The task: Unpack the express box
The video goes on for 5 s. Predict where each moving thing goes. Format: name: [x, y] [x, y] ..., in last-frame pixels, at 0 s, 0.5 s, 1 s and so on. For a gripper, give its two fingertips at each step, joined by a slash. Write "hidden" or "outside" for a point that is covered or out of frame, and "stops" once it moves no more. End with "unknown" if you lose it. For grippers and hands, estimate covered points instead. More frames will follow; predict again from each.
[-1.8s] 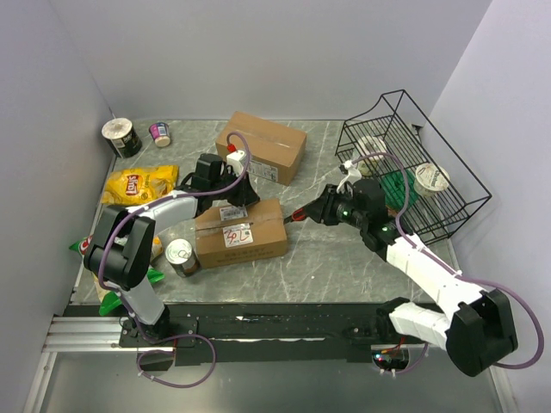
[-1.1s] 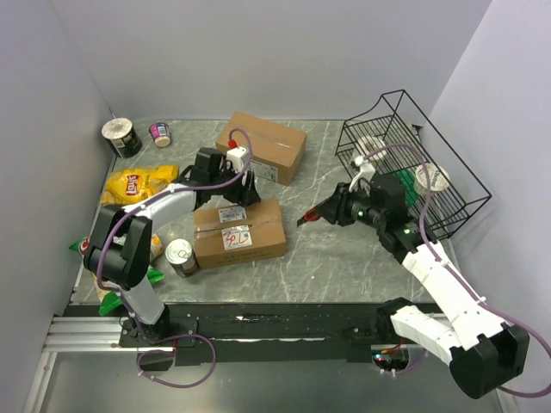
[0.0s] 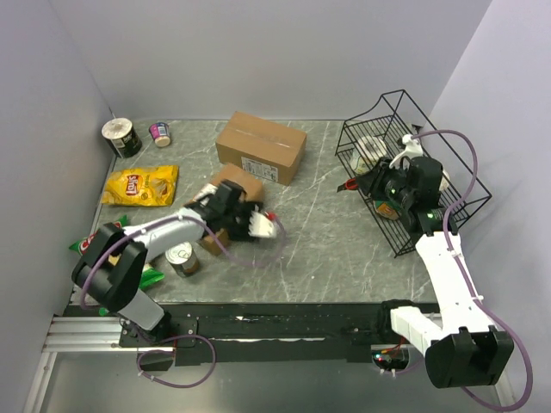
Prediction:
cardboard box with red-marked label: [222, 207] [209, 200] [199, 195] [197, 200] [200, 208] [208, 218] [208, 221] [207, 222] [201, 216] stops
cardboard box with white side label: [261, 147] [261, 147] [261, 149] [263, 157] [271, 167] [284, 179] [293, 203] [302, 228] [287, 236] stops
red and black utility knife: [355, 183] [356, 179] [357, 176] [358, 179] [359, 182] [360, 185] [364, 184] [369, 183] [347, 187] [299, 190] [272, 200]
robot's left gripper: [252, 212]/[250, 233] [251, 138]/[262, 160] [240, 116]/[262, 122] [229, 126]/[252, 130] [250, 167]/[272, 178] [273, 147]/[293, 161] [285, 159]/[301, 172] [311, 197]/[315, 214] [279, 196]/[283, 211] [268, 191]/[272, 202] [269, 201]/[272, 208]
robot's right gripper: [358, 179]/[363, 179] [359, 178]/[364, 178] [359, 170]/[365, 171] [360, 176]/[365, 177] [359, 177]/[364, 177] [361, 180]/[367, 180] [371, 179]/[376, 179] [373, 178]/[378, 179] [353, 180]/[357, 178] [291, 190]/[291, 184] [262, 204]/[260, 197]

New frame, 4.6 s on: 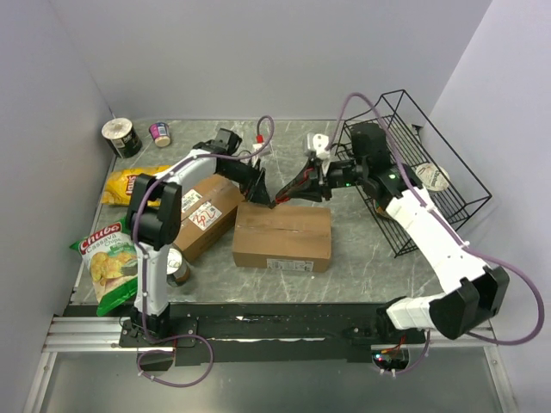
red and black utility knife: [288, 191] [267, 202] [251, 210] [251, 211] [250, 212] [255, 215] [264, 217] [275, 218] [286, 220] [291, 220] [293, 221]
robot's left gripper: [268, 195]/[273, 205] [270, 201]/[272, 208] [270, 201]/[273, 208] [270, 201]/[273, 208] [270, 201]/[273, 207] [270, 201]/[273, 207] [271, 202]/[272, 207] [271, 203]/[272, 207] [272, 203]/[272, 207] [274, 205]/[274, 208] [275, 207]/[276, 210]
robot's right gripper: [286, 194]/[286, 187] [257, 208]/[256, 201] [246, 213]/[245, 207] [247, 215]/[246, 209] [248, 215]/[247, 209] [252, 216]/[251, 210] [262, 218]/[262, 211] [275, 220]/[275, 214] [284, 220]/[285, 214] [291, 221]/[292, 215] [294, 224]/[294, 218]

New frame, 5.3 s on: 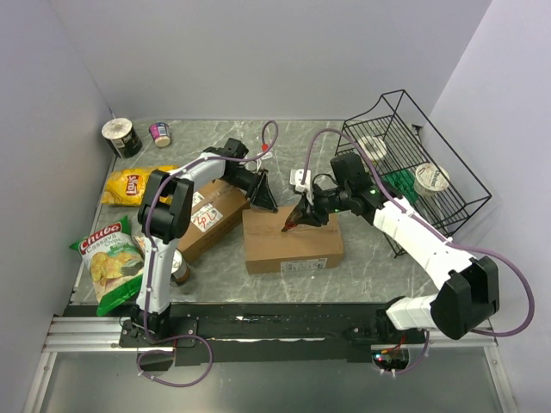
cardboard box with white side label: [293, 239] [303, 243] [304, 244] [304, 245] [302, 245] [299, 245] [301, 245] [305, 246] stops
red and black utility knife: [294, 221] [309, 225] [307, 226] [303, 226] [300, 226] [298, 227] [302, 229] [313, 234] [319, 233] [332, 233] [347, 232]
robot's left gripper: [276, 208]/[277, 211] [283, 212]/[283, 215] [265, 199]/[268, 209] [278, 234]/[279, 262] [274, 219]/[276, 246] [267, 215]/[266, 240] [270, 219]/[268, 240] [275, 220]/[273, 238] stops
robot's right gripper: [294, 221]/[295, 215] [310, 228]/[310, 221] [305, 230]/[305, 224] [301, 225]/[302, 219] [299, 223]/[300, 218] [297, 228]/[298, 222] [303, 233]/[304, 227] [314, 236]/[313, 229] [326, 235]/[326, 228] [341, 239]/[342, 234] [361, 238]/[362, 232]

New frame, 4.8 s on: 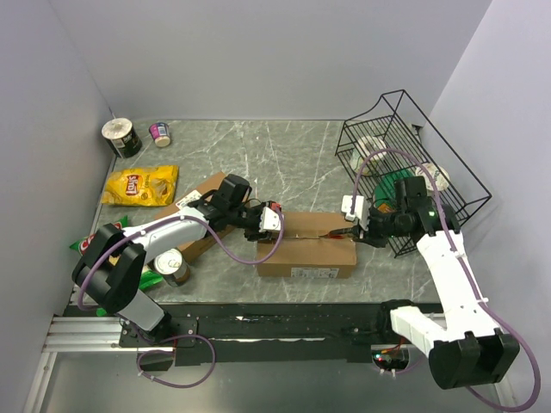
red and black utility knife: [340, 233] [363, 228] [357, 199] [325, 202] [322, 191] [324, 187] [317, 193] [311, 204] [306, 211] [308, 222] [310, 224]
robot's left gripper: [276, 222]/[274, 237] [276, 222]/[274, 237] [269, 203]/[271, 227] [301, 164]/[303, 192] [312, 183]/[311, 197] [314, 193]/[314, 195] [313, 195]/[313, 197] [298, 187]/[297, 201] [272, 192]/[277, 204] [281, 200]/[287, 211] [281, 203]/[287, 213]
robot's right gripper: [354, 239]/[355, 233] [375, 235]/[376, 229] [380, 193]/[381, 187] [341, 207]/[341, 200] [329, 198]/[330, 192] [323, 198]/[327, 186] [314, 191]/[317, 182] [314, 198]/[315, 193] [308, 208]/[308, 202] [311, 220]/[310, 214] [313, 220]/[312, 214]

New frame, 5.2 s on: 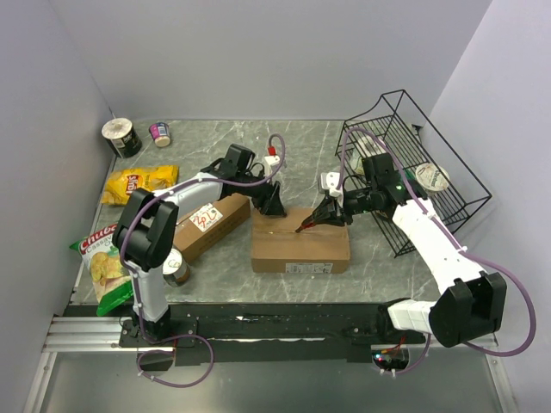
cardboard box with white side label: [300, 240] [300, 240] [302, 240] [307, 240] [312, 241] [318, 242] [320, 242] [317, 240] [311, 238] [309, 241] [307, 243]
red and black utility knife: [310, 223] [310, 225] [314, 225] [324, 224] [336, 224] [348, 223] [352, 223] [347, 224] [338, 230] [336, 234] [336, 237]
robot's left gripper: [281, 205]/[287, 215] [283, 207]/[288, 216] [286, 209]/[289, 217] [289, 211]/[290, 217] [293, 212]/[294, 218] [296, 208]/[297, 218] [291, 208]/[291, 227] [313, 244]/[311, 269] [268, 218]/[270, 241] [295, 177]/[303, 196] [294, 190]/[305, 200]
robot's right gripper: [313, 220]/[313, 214] [312, 224]/[312, 218] [312, 223]/[312, 217] [327, 223]/[327, 217] [342, 224]/[342, 218] [355, 225]/[355, 219] [353, 225]/[353, 219] [353, 225]/[352, 219] [338, 231]/[339, 226] [335, 236]/[338, 231] [334, 238]/[338, 233]

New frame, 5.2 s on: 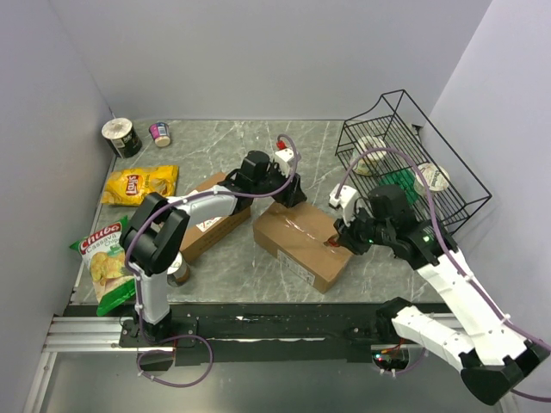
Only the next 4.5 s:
cardboard box with white side label: [306, 244] [307, 252] [308, 260] [312, 264] [315, 264] [317, 261] [310, 251] [292, 237] stops
red and black utility knife: [337, 238] [342, 248] [347, 256] [350, 260] [352, 259] [356, 257] [352, 251] [326, 235] [317, 209] [314, 189]
robot's left gripper: [293, 188]/[305, 198] [291, 189]/[303, 199] [279, 200]/[293, 209] [300, 207]/[311, 228] [305, 211]/[317, 234] [306, 209]/[318, 231] [294, 199]/[307, 220] [263, 159]/[279, 179] [286, 180]/[289, 206] [310, 191]/[307, 210]
robot's right gripper: [338, 241]/[341, 236] [342, 249]/[345, 243] [350, 261]/[353, 256] [350, 262]/[352, 256] [353, 261]/[355, 255] [357, 259]/[359, 253] [353, 259]/[354, 253] [325, 235]/[327, 230] [317, 206]/[320, 201] [309, 191]/[312, 186]

